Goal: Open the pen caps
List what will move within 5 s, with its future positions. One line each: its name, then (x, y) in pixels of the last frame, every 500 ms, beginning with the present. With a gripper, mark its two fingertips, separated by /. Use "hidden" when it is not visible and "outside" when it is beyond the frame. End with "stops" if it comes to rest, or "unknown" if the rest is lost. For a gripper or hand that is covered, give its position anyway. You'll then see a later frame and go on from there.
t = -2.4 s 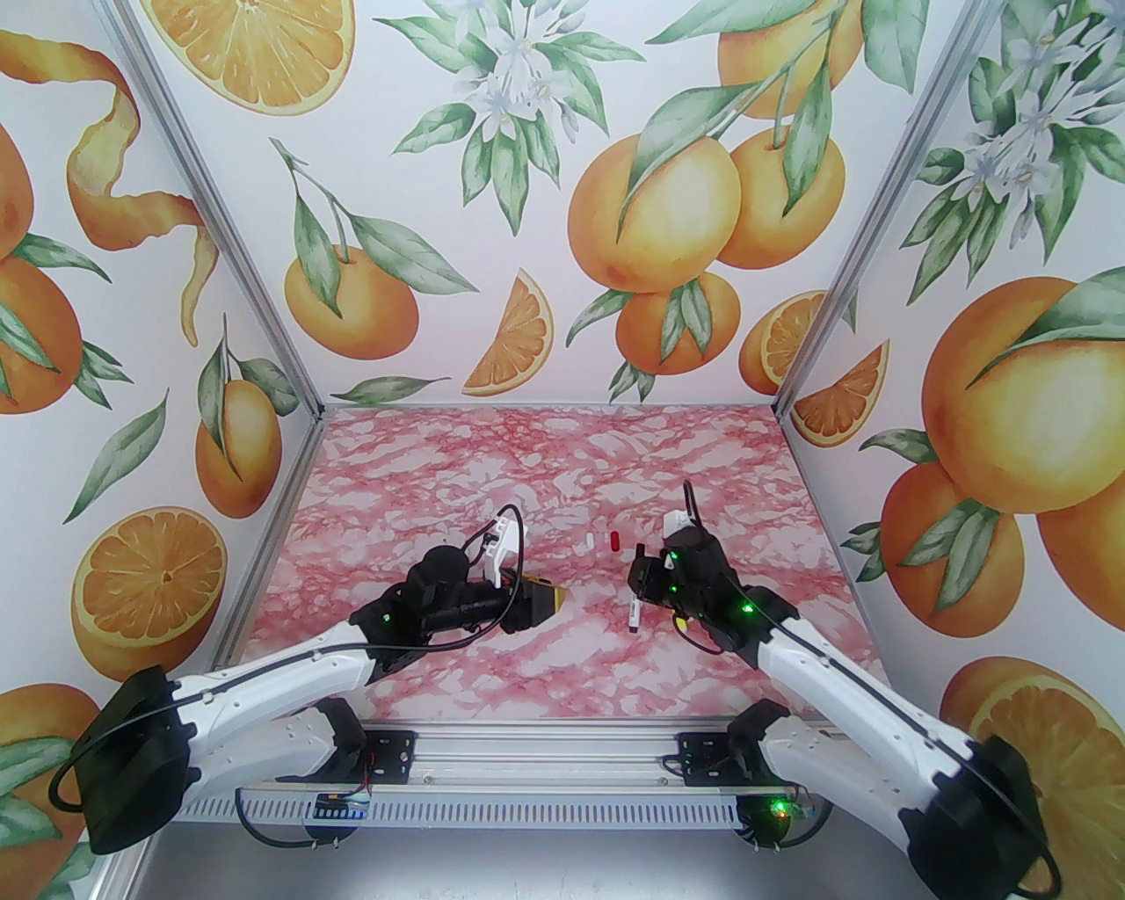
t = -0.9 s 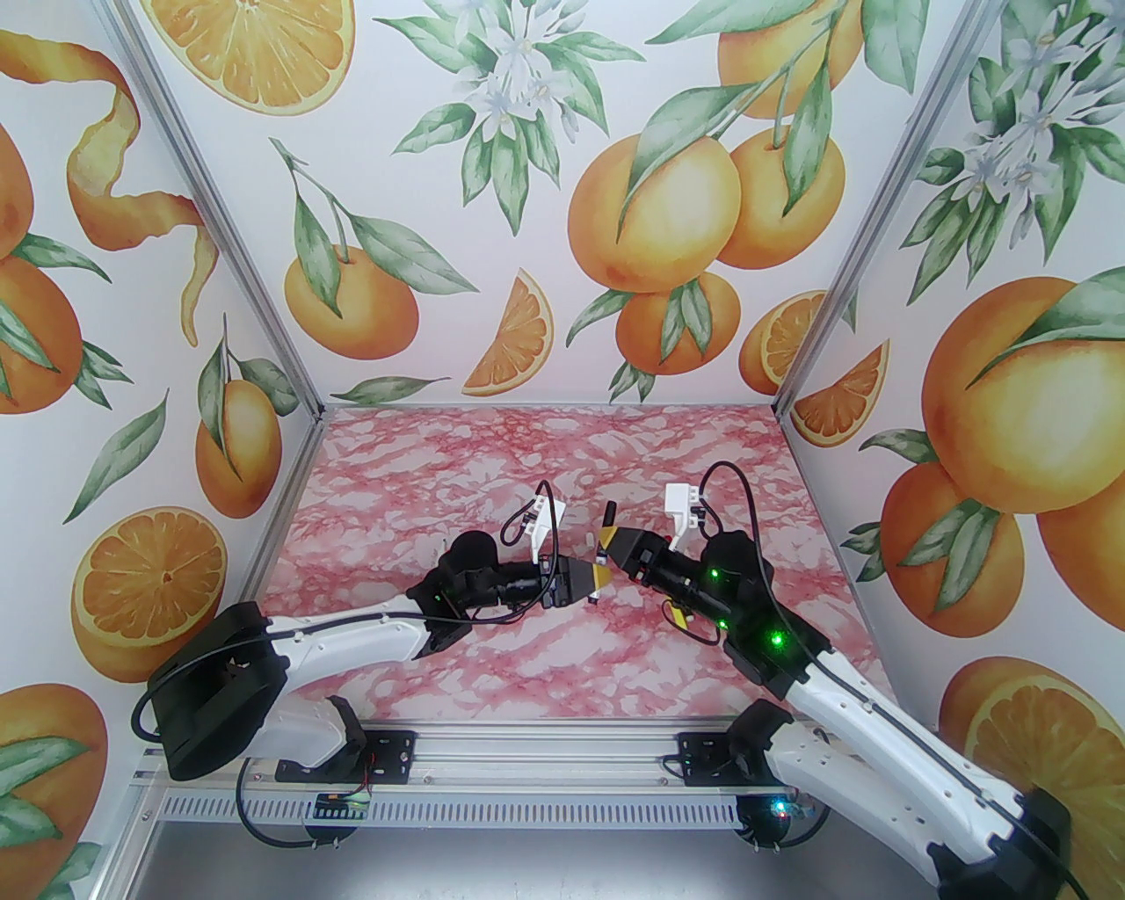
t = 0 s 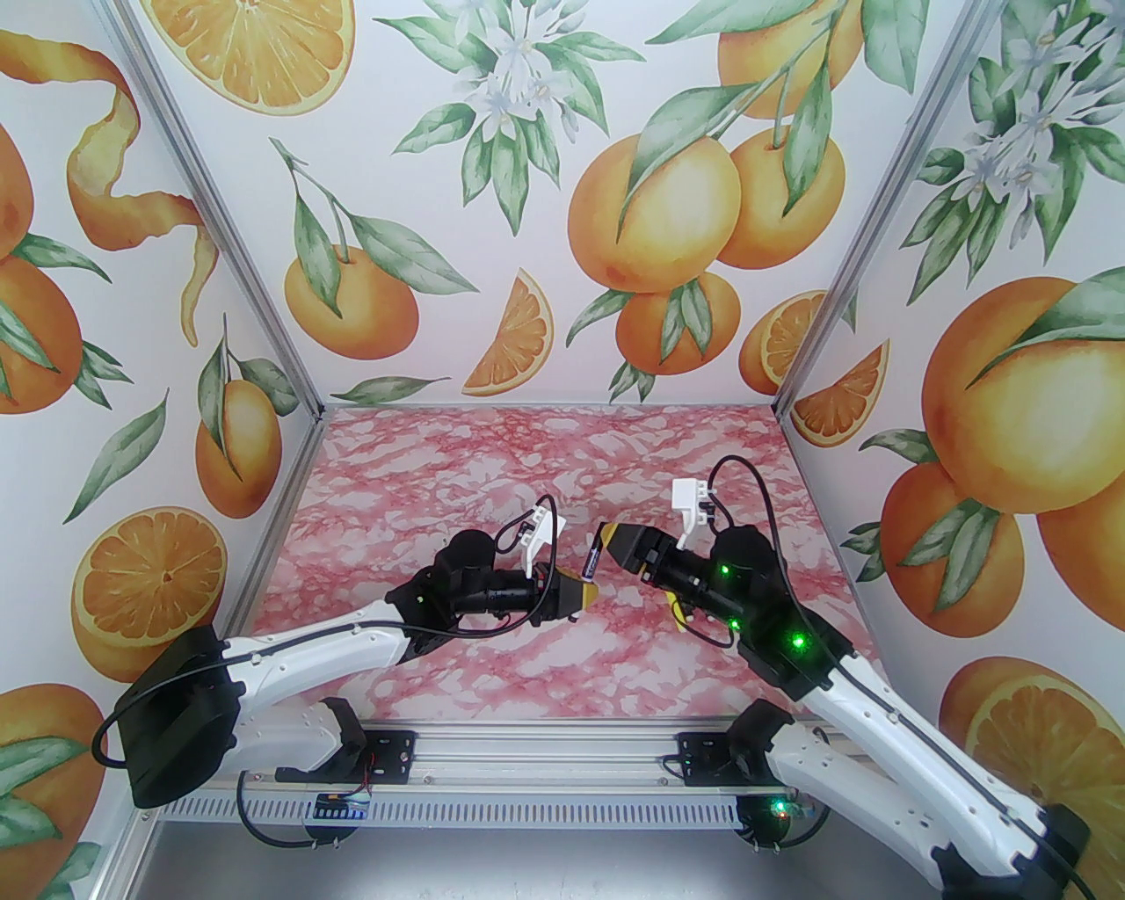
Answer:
white marker pen: (587, 575) (587, 586) (594, 596) (596, 596) (596, 596) (599, 598) (602, 598) (607, 593) (607, 589) (593, 591) (574, 589)
black pen cap: (599, 536) (603, 549) (612, 561) (613, 561) (614, 563) (618, 565) (621, 566) hidden hidden hidden hidden
left gripper: (596, 594)/(589, 585) (596, 605)/(589, 594) (605, 613)/(598, 603) (606, 613)/(599, 603) (607, 614)/(600, 603) (609, 616)/(601, 605) (611, 616)/(604, 605) (617, 610)/(609, 599) (617, 604)/(609, 593) (602, 608)/(594, 598) (581, 609)/(574, 598)
right gripper: (599, 536)/(606, 526) (596, 548)/(605, 530) (596, 552)/(605, 533) (598, 552)/(606, 533) (598, 554)/(607, 535) (601, 556)/(610, 537) (605, 556)/(614, 538) (615, 552)/(622, 535) (622, 542)/(629, 528) (628, 527)/(635, 515) (633, 521)/(640, 511)

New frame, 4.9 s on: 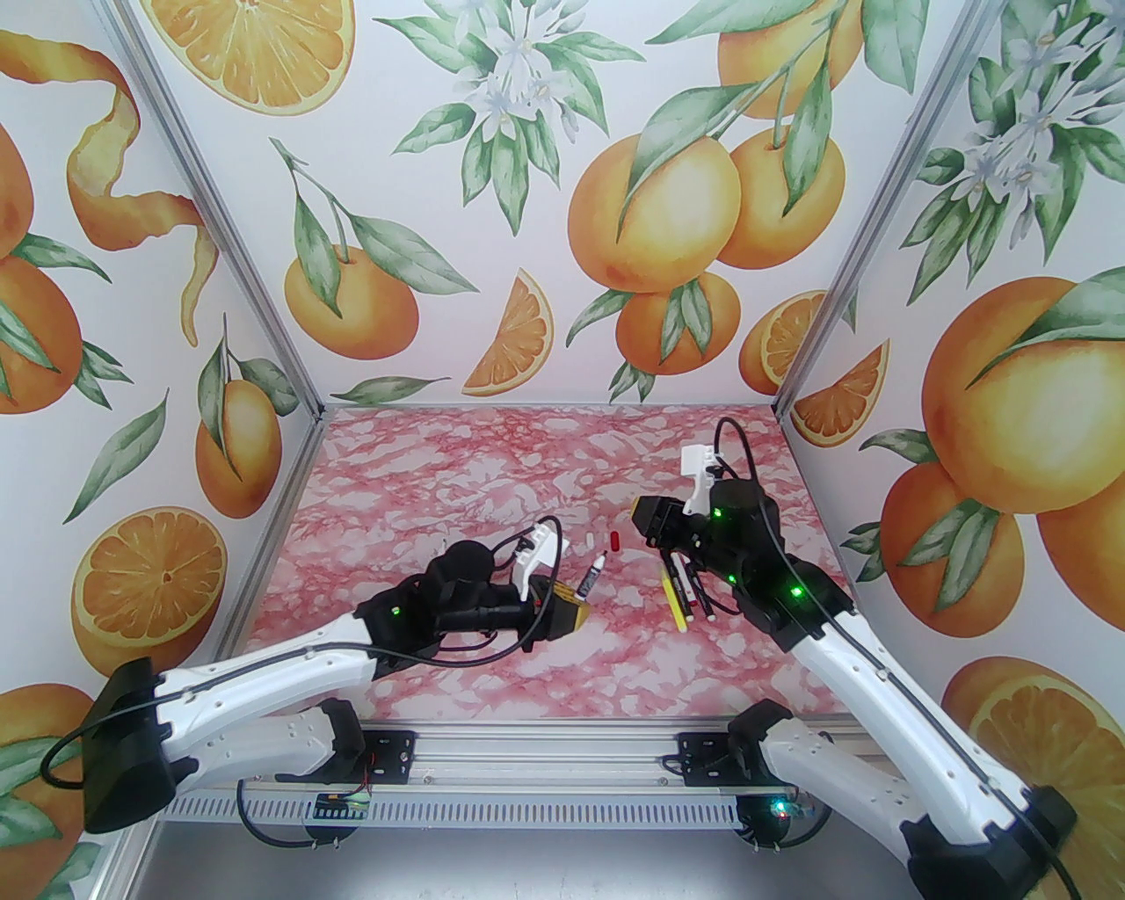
white marker pen: (582, 592) (540, 577) (515, 571) (519, 576) (526, 580) (529, 580) (531, 580) hidden hidden hidden hidden
left gripper: (589, 612)/(582, 601) (547, 598)/(540, 584) (520, 592)/(513, 578) (526, 596)/(519, 583) (531, 598)/(524, 585) (534, 598)/(527, 585) (536, 598)/(529, 585) (520, 604)/(512, 595) (504, 609)/(494, 604) (492, 606)/(482, 604) (483, 596)/(473, 596)
right gripper: (633, 515)/(640, 504) (635, 547)/(642, 538) (624, 536)/(633, 533) (619, 535)/(629, 532) (619, 536)/(629, 534) (617, 534)/(633, 533) (617, 534)/(633, 533) (612, 550)/(625, 543) (607, 565)/(617, 553) (607, 577)/(616, 563) (611, 587)/(620, 573)

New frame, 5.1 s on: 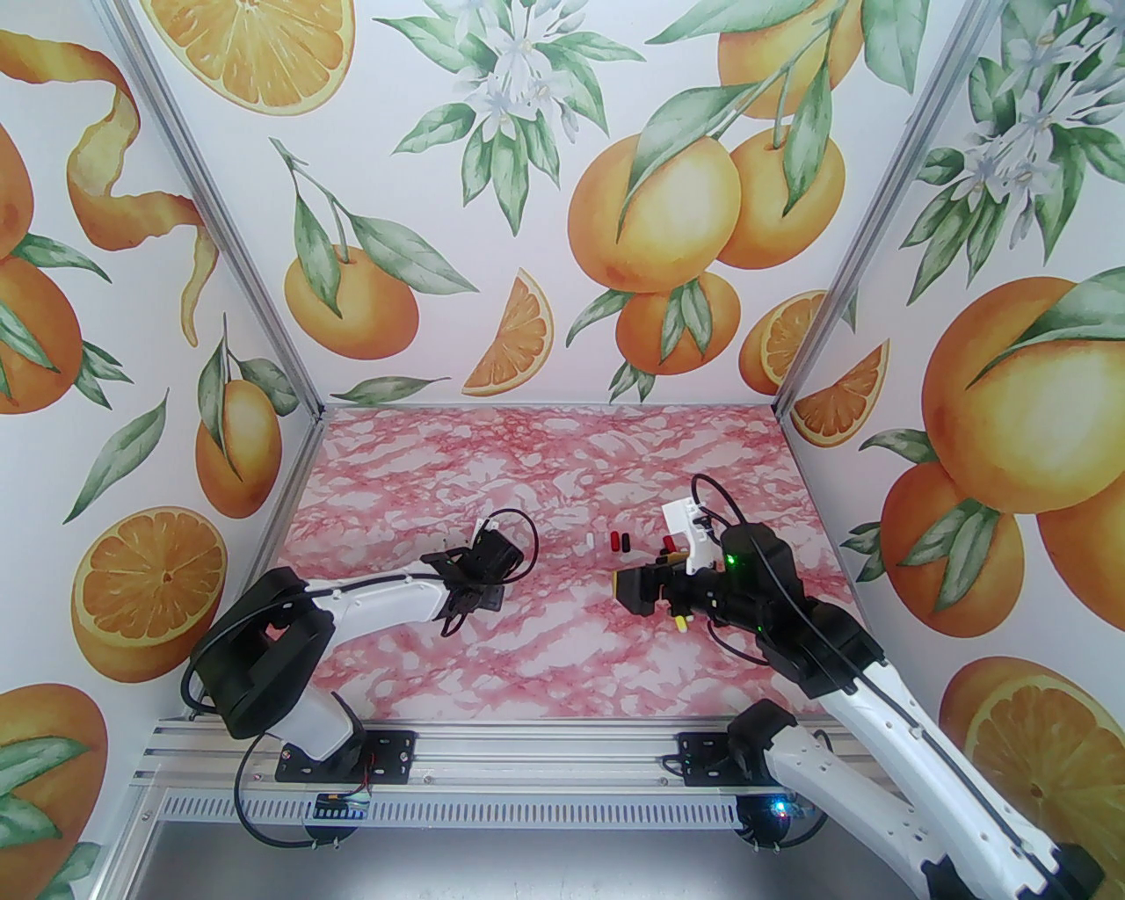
left gripper: (482, 594)/(471, 594) (479, 592)/(467, 592) (477, 590)/(462, 590) (483, 585)/(464, 582) (502, 579)/(485, 570) (520, 580)/(505, 567) (524, 580)/(510, 566) (523, 580)/(510, 565) (524, 582)/(512, 566) (528, 584)/(516, 568) (532, 589)/(520, 572)
right gripper: (612, 589)/(621, 575) (612, 591)/(621, 577) (612, 593)/(621, 579) (614, 591)/(623, 577) (626, 587)/(636, 574) (643, 589)/(656, 579) (654, 594)/(673, 588) (654, 594)/(677, 590) (652, 592)/(675, 588) (649, 589)/(674, 585) (651, 581)/(675, 577)

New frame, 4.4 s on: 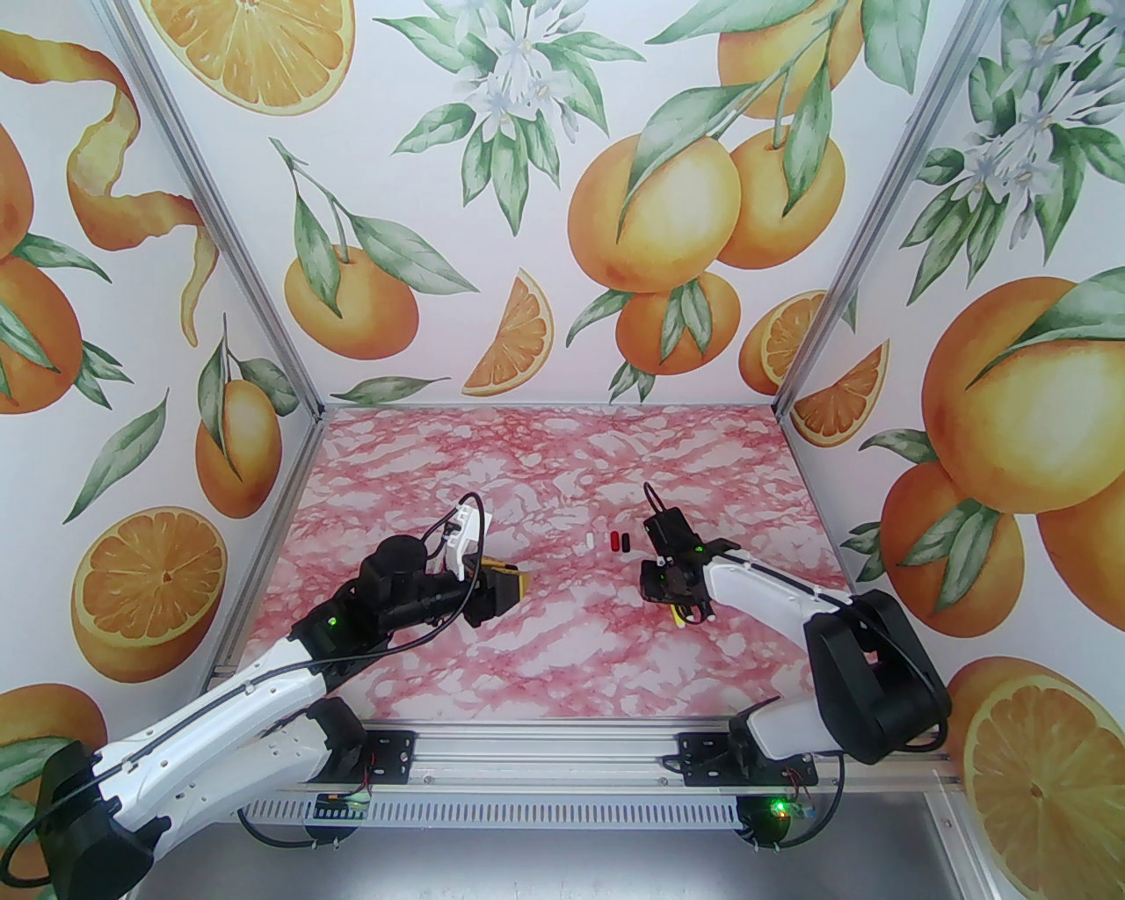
yellow highlighter: (672, 592) (670, 592) (670, 592) (670, 592) (670, 592) (663, 591) (658, 589) (638, 576) (608, 558) (585, 551) (577, 548)
translucent yellow pen cap: hidden hidden hidden hidden hidden hidden hidden (631, 534) (612, 520) (592, 511) (583, 507)
left gripper: (527, 584)/(515, 568) (531, 587)/(519, 571) (536, 596)/(524, 577) (551, 612)/(527, 578) (557, 617)/(530, 580) (558, 618)/(532, 581) (559, 619)/(533, 582) (566, 608)/(541, 582) (579, 592)/(558, 577) (588, 576)/(572, 563) (589, 565)/(580, 558)
right gripper: (649, 591)/(673, 587) (650, 580)/(675, 577) (652, 584)/(675, 580) (652, 582)/(674, 579) (652, 582)/(672, 578) (649, 581)/(666, 577) (647, 579)/(661, 575) (630, 564)/(642, 558) (604, 544)/(612, 535) (583, 534)/(592, 525) (572, 532)/(581, 522)

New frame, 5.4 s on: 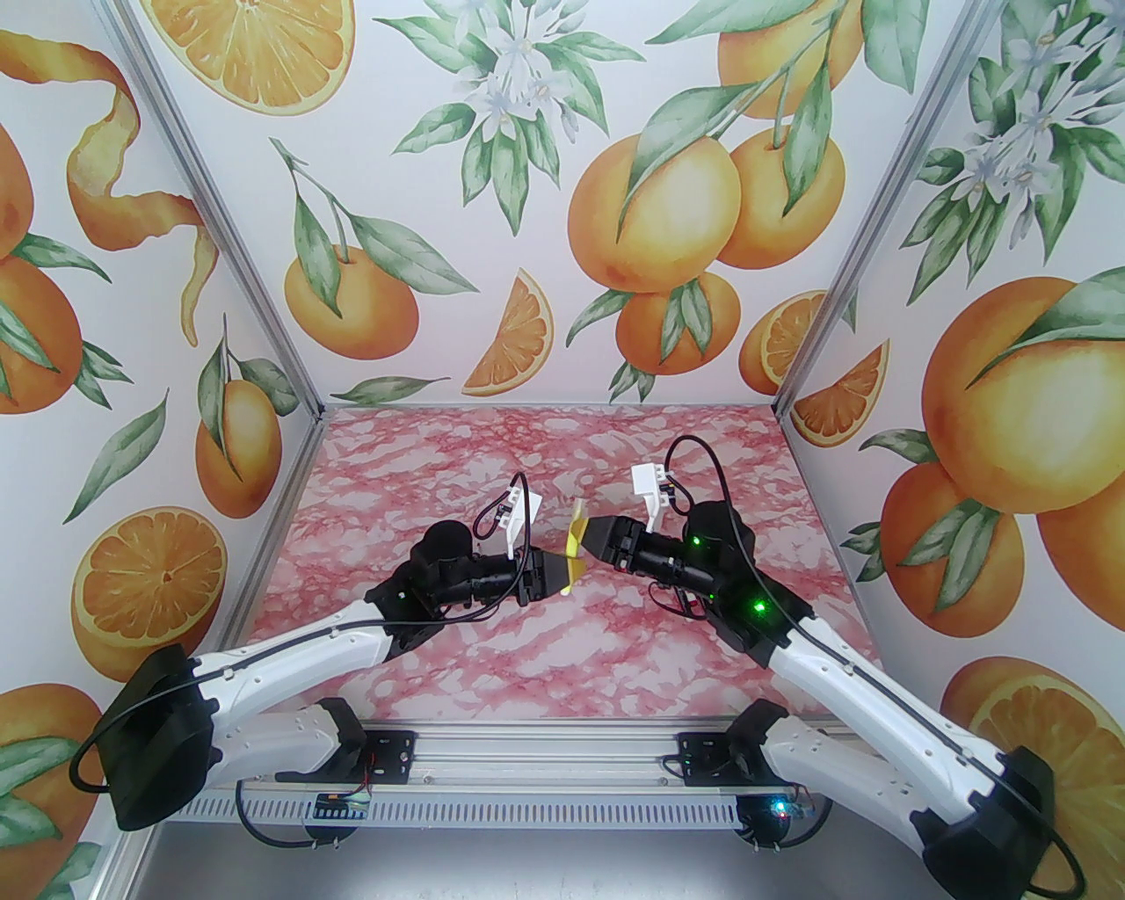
yellow highlighter: (573, 552) (570, 570) (579, 586) (583, 593) (584, 594) (585, 594) (588, 594) (594, 598) (588, 620) (555, 607) (522, 593)
translucent yellow pen cap: (578, 510) (581, 532) (593, 550) hidden hidden hidden hidden hidden (629, 499) hidden hidden
left gripper: (582, 570)/(575, 561) (579, 590)/(572, 581) (587, 605)/(580, 597) (592, 612)/(585, 602) (593, 613)/(585, 603) (595, 613)/(586, 603) (596, 612)/(588, 602) (600, 617)/(593, 605) (595, 637)/(588, 627) (563, 625)/(555, 614) (531, 612)/(522, 600)
right gripper: (569, 534)/(578, 524) (586, 543)/(593, 530) (580, 552)/(589, 537) (581, 554)/(590, 538) (581, 554)/(590, 538) (581, 553)/(590, 538) (584, 552)/(593, 537) (595, 542)/(604, 527) (613, 515)/(620, 503) (603, 541)/(611, 531) (593, 566)/(602, 559)

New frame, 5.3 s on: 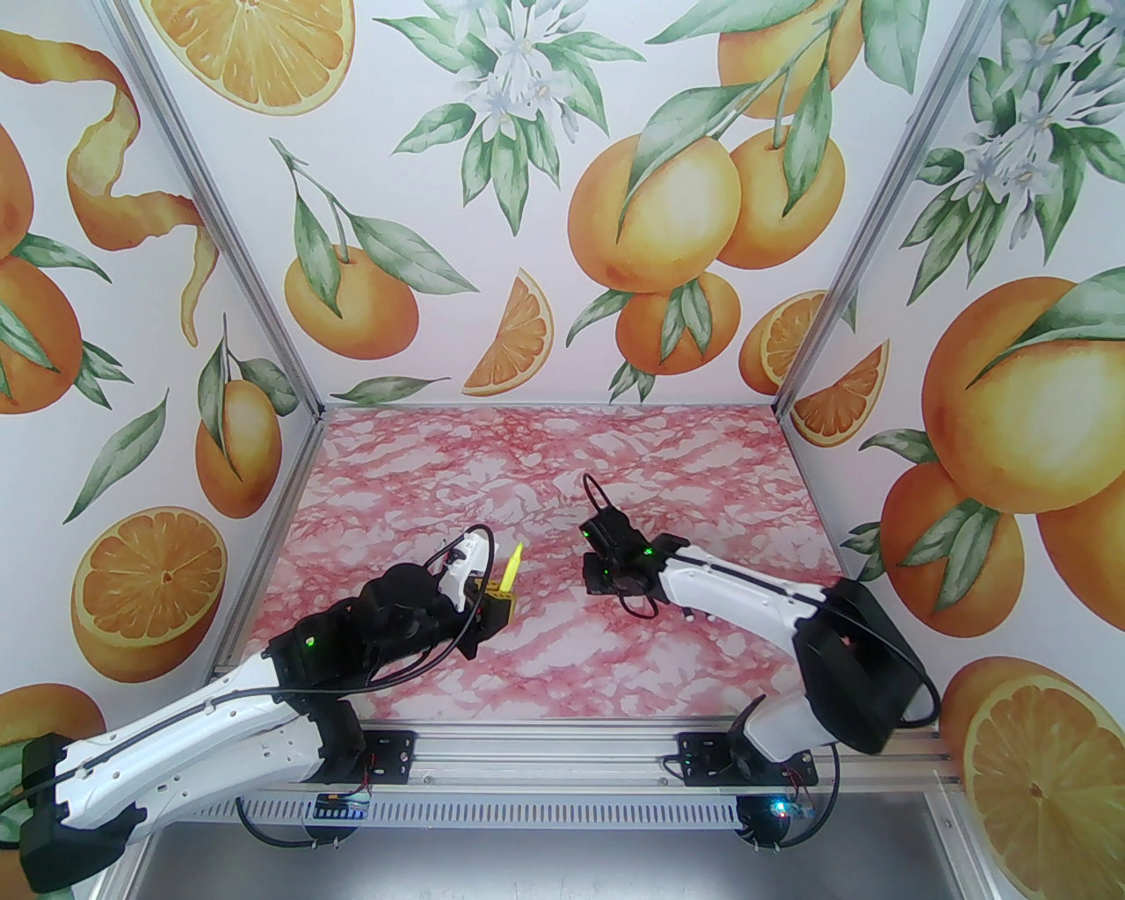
left gripper: (512, 605)/(503, 592) (515, 607)/(507, 595) (519, 610)/(512, 597) (522, 612)/(515, 599) (523, 612)/(515, 600) (518, 614)/(510, 603) (505, 616)/(494, 610) (498, 613)/(487, 610) (494, 601)/(483, 599) stops

